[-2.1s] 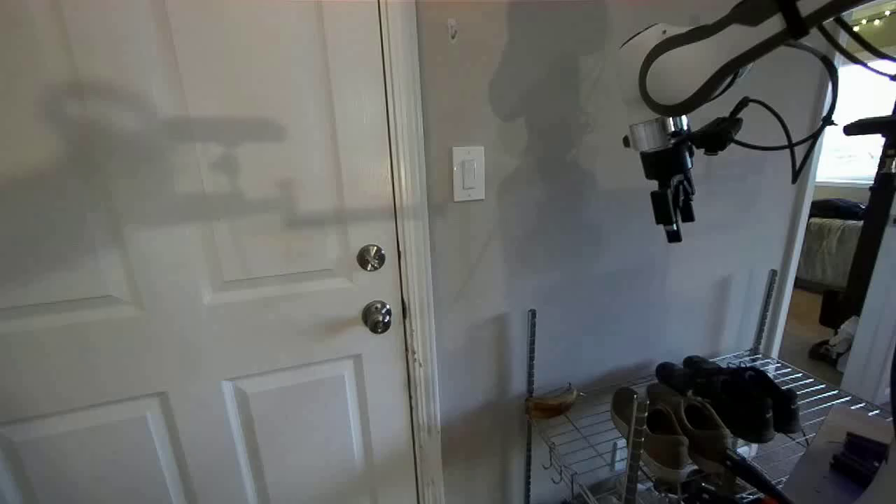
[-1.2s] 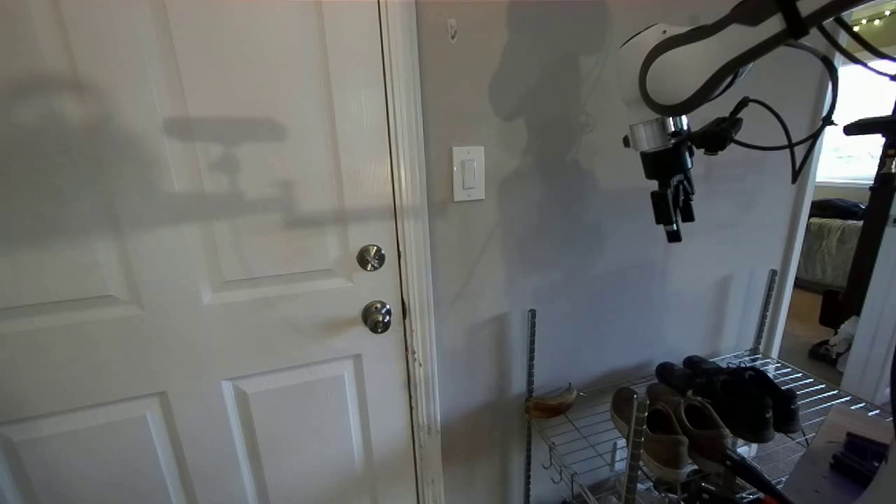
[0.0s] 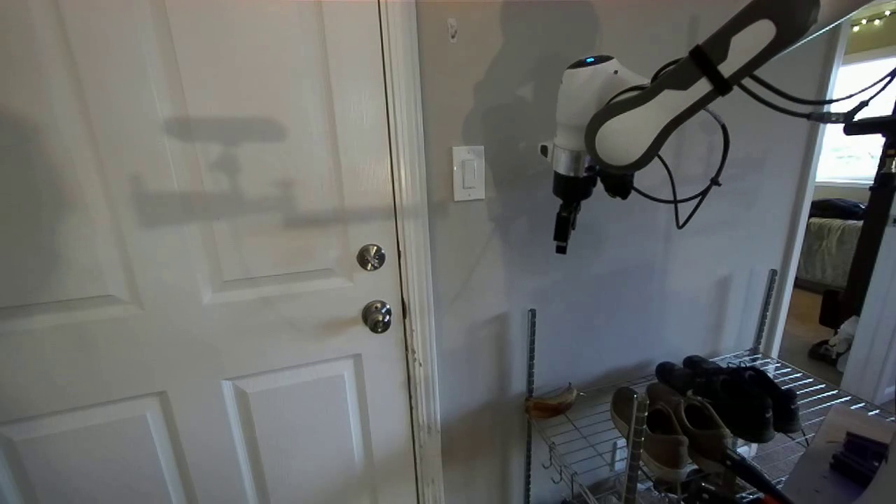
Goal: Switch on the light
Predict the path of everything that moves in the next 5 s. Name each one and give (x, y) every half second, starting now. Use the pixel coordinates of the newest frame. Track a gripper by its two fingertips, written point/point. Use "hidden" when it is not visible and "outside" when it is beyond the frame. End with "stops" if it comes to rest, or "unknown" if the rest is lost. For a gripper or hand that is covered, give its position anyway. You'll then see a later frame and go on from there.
gripper: (571, 230)/(563, 252) (550, 222)/(531, 240) (543, 216)/(518, 228) (535, 213)/(509, 224) (524, 175)/(494, 180) (505, 198)/(472, 202) (497, 210)/(462, 212) (497, 213)/(462, 214) (498, 199)/(462, 200) (505, 175)/(469, 173) (511, 162)/(474, 160)

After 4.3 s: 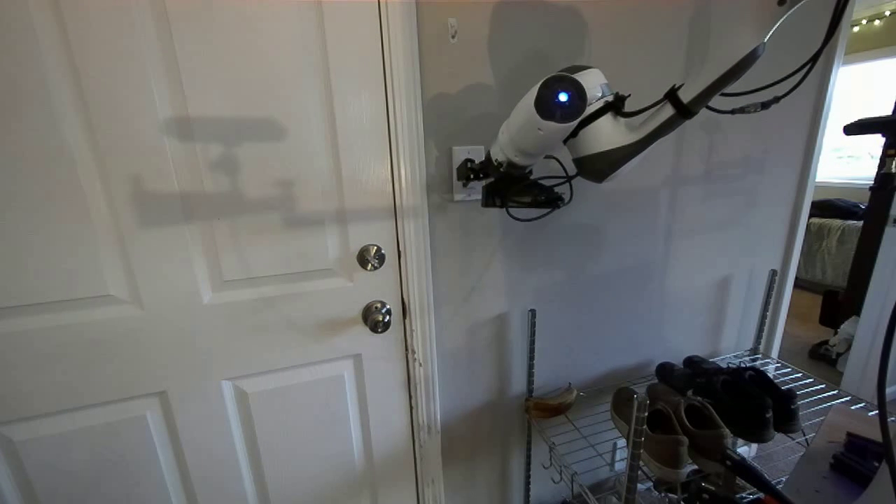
gripper: (502, 184)/(466, 182) (510, 164)/(473, 162) (509, 162)/(472, 160) (510, 162)/(474, 160) (513, 162)/(477, 159) (511, 165)/(475, 162) (504, 176)/(469, 174) (499, 173)/(463, 170) (503, 165)/(467, 163) stops

